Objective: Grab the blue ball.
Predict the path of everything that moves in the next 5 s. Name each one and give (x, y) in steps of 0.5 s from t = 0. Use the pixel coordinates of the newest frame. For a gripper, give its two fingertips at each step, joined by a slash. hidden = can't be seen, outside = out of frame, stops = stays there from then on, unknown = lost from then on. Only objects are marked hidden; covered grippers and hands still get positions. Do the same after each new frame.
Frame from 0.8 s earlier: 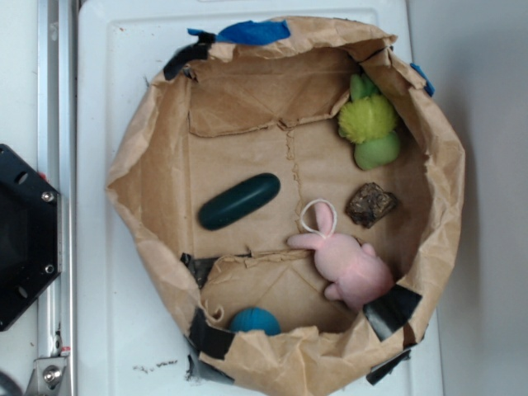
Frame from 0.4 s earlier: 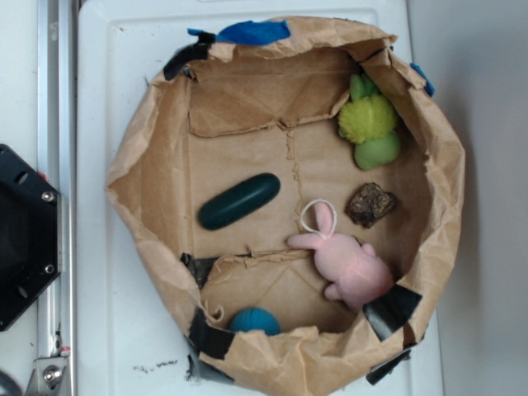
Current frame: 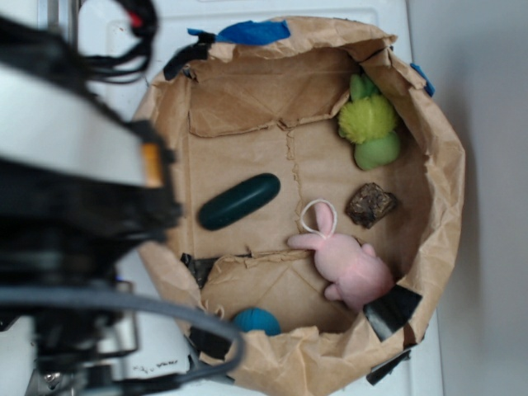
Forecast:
robot's right gripper: (115, 169)/(130, 301) (214, 142)/(239, 255) (241, 120)/(262, 229) (234, 118)/(269, 214) (221, 133)/(293, 199) (221, 135)/(293, 200) (209, 156)/(286, 201) (240, 198)/(316, 232) (222, 249)/(295, 281) (212, 281)/(284, 315) (223, 302)/(294, 332)

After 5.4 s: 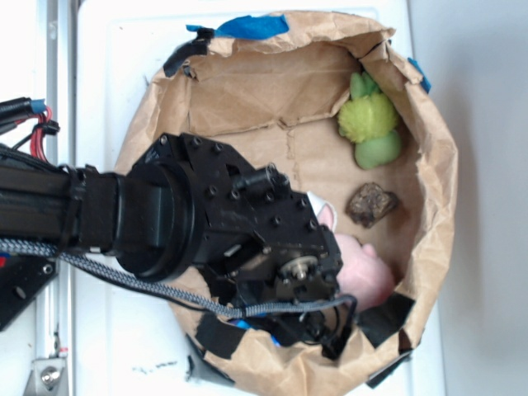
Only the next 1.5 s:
blue ball: (259, 332) (267, 296) (276, 259) (284, 222)
robot's right gripper: (222, 317)/(289, 349) (233, 326)/(277, 347) (264, 270)/(297, 297) (292, 196)/(321, 236)

